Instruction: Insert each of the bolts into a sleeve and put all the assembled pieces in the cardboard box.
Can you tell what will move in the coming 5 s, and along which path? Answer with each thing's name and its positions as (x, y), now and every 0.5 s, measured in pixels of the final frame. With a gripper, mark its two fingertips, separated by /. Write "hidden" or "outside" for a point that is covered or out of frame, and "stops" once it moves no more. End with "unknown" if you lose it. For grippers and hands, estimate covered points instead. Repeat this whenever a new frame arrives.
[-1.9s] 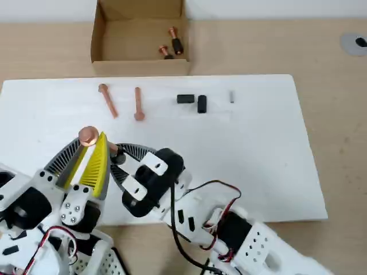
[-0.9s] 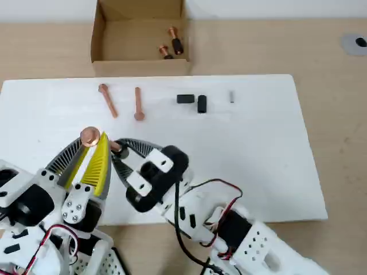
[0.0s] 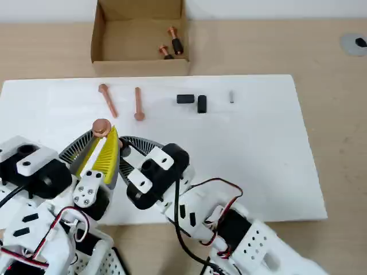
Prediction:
copper bolt: (110, 135) (112, 140) (122, 147) hidden hidden hidden hidden hidden hidden hidden hidden
left gripper: (100, 129)/(114, 127) (103, 136)/(116, 135) (100, 137)/(123, 142) (83, 117)/(104, 118) (65, 97)/(85, 94) (61, 93)/(81, 90) (59, 97)/(79, 94) (58, 99)/(78, 96) (59, 106)/(78, 102) (61, 106)/(80, 98) (81, 95)/(98, 86)
right gripper: (116, 148)/(123, 137) (116, 148)/(123, 137) (117, 148)/(124, 137) (133, 96)/(141, 88) (149, 44)/(158, 38) (162, 30)/(172, 26) (170, 45)/(179, 42) (174, 56)/(183, 54) (174, 60)/(185, 56) (173, 60)/(188, 54) (197, 32)/(218, 23)

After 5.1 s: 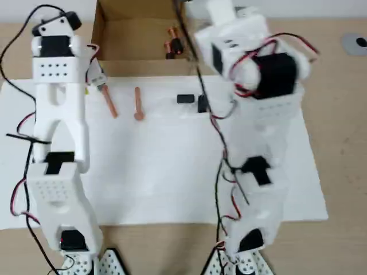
copper bolt: (108, 100) (108, 100) (108, 100) (108, 100) (109, 99) (109, 102) (111, 98) (116, 89) (91, 112) (67, 159) (66, 163)
left gripper: (86, 93)/(102, 84) (93, 100)/(110, 90) (97, 100)/(112, 90) (100, 98)/(114, 90) (104, 98)/(113, 93) (104, 100)/(111, 96) (106, 92)/(113, 88) (110, 77)/(119, 74) (87, 113)/(98, 111) (62, 158)/(75, 156) (61, 162)/(75, 161)
right gripper: (203, 25)/(225, 15) (217, 89)/(241, 77) (239, 114)/(265, 100) (255, 127)/(281, 115) (260, 131)/(287, 119) (261, 132)/(287, 119) (257, 125)/(284, 116) (251, 114)/(278, 110) (224, 97)/(247, 95) (189, 99)/(212, 97) (191, 105)/(213, 103)

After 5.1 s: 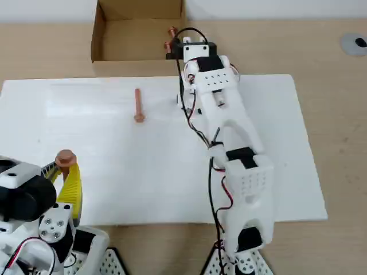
copper bolt: (66, 164) (66, 163) (66, 163) (66, 163) (65, 162) (65, 162) (64, 161) (62, 157) (62, 155) (61, 154) (58, 148)
black sleeve: (202, 104) (202, 104) (202, 104) (202, 104) (202, 104) (203, 104) (205, 98) (205, 74) (200, 31) hidden hidden
left gripper: (61, 163)/(75, 162) (62, 162)/(75, 160) (62, 162)/(75, 160) (62, 161)/(75, 160) (61, 161)/(75, 159) (61, 160)/(75, 159) (60, 159)/(73, 157) (57, 155)/(71, 153) (56, 154)/(71, 151) (56, 153)/(70, 150) (53, 148)/(68, 145)
right gripper: (192, 107)/(213, 104) (192, 108)/(213, 104) (193, 97)/(213, 93) (193, 102)/(212, 98) (193, 107)/(211, 103) (197, 106)/(211, 103) (200, 99)/(211, 97) (200, 76)/(211, 74) (191, 41)/(203, 37) (175, 78)/(186, 70) (158, 137)/(168, 128)

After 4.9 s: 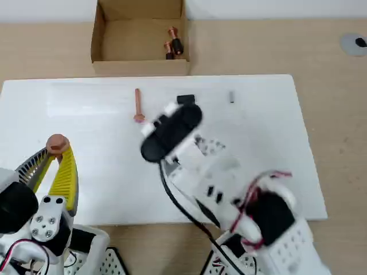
copper bolt: (59, 150) (56, 144) (93, 140) (117, 136) (117, 130) (114, 130) (116, 135) (118, 138) (120, 138) (122, 136) (124, 134)
black sleeve: hidden (150, 156) (139, 161) stops
left gripper: (53, 149)/(68, 146) (50, 144)/(65, 140) (85, 132)/(99, 128) (108, 125)/(120, 121) (106, 119)/(119, 116) (103, 120)/(116, 117) (104, 127)/(118, 123) (107, 129)/(121, 125) (109, 128)/(123, 125) (112, 125)/(125, 122) (114, 123)/(127, 120)
right gripper: (161, 132)/(171, 123) (144, 160)/(154, 148) (133, 165)/(142, 152) (129, 167)/(138, 154) stops

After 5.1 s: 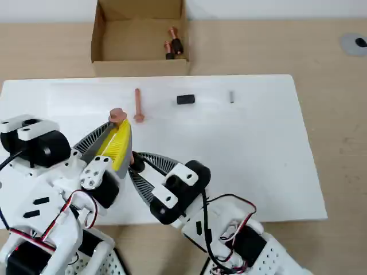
copper bolt: (124, 134) (126, 132) (128, 130) (127, 132) (135, 140) (146, 147) (154, 140) (162, 89) (162, 32) hidden hidden
black sleeve: (136, 162) (137, 162) (138, 162) (136, 163) (147, 154) (147, 154) (154, 144) (163, 131) hidden hidden hidden
left gripper: (114, 123)/(127, 120) (116, 120)/(128, 117) (119, 116)/(131, 114) (117, 121)/(129, 119) (126, 137)/(139, 135) (140, 150)/(153, 151) (125, 151)/(142, 154) (91, 144)/(113, 146) (71, 136)/(95, 133) (73, 137)/(96, 135) (75, 137)/(97, 135)
right gripper: (129, 166)/(139, 154) (130, 166)/(140, 152) (131, 166)/(140, 152) (129, 167)/(139, 154) (139, 156)/(147, 144) (143, 156)/(154, 143) (149, 146)/(161, 134) (154, 96)/(169, 87) (155, 43)/(168, 37) (161, 46)/(172, 42) (165, 47)/(176, 43)

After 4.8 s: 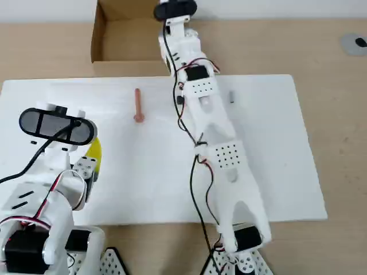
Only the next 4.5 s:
copper bolt: (139, 106) (139, 106) (139, 106) (139, 106) (139, 106) (139, 106) (139, 106) (136, 107) (131, 118) (125, 98)
black sleeve: (186, 99) (186, 99) (186, 99) (186, 99) (186, 99) (186, 99) (186, 99) (186, 99) (186, 110) (187, 117)
left gripper: (75, 137)/(97, 136) (75, 136)/(96, 134) (75, 134)/(95, 132) (85, 99)/(103, 89) (119, 105)/(139, 93) (124, 113)/(143, 102) (125, 111)/(143, 102) (128, 116)/(140, 112) (125, 124)/(135, 121) (121, 102)/(129, 101)
right gripper: (164, 48)/(174, 44) (167, 47)/(180, 42) (169, 47)/(186, 40) (212, 25)/(236, 16) (281, 57)/(314, 52) (265, 129)/(296, 120) (262, 135)/(292, 125) stops

